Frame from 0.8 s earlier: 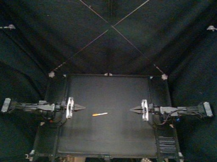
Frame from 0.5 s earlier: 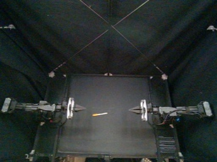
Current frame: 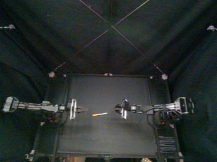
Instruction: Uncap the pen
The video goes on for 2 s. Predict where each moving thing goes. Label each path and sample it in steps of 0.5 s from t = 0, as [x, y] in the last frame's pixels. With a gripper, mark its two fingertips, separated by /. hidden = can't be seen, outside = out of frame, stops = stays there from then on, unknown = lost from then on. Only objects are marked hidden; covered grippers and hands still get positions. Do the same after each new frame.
white pen with orange cap: [100, 114] [100, 114] [100, 113] [102, 111] [103, 111]
robot's left gripper: [88, 110]/[88, 114] [90, 108]/[89, 116] [91, 109]/[90, 117] [95, 108]/[95, 116] [99, 108]/[98, 116]
robot's right gripper: [113, 115]/[114, 108] [107, 118]/[108, 111] [108, 117]/[108, 112] [111, 114]/[112, 112] [111, 114]/[112, 111]

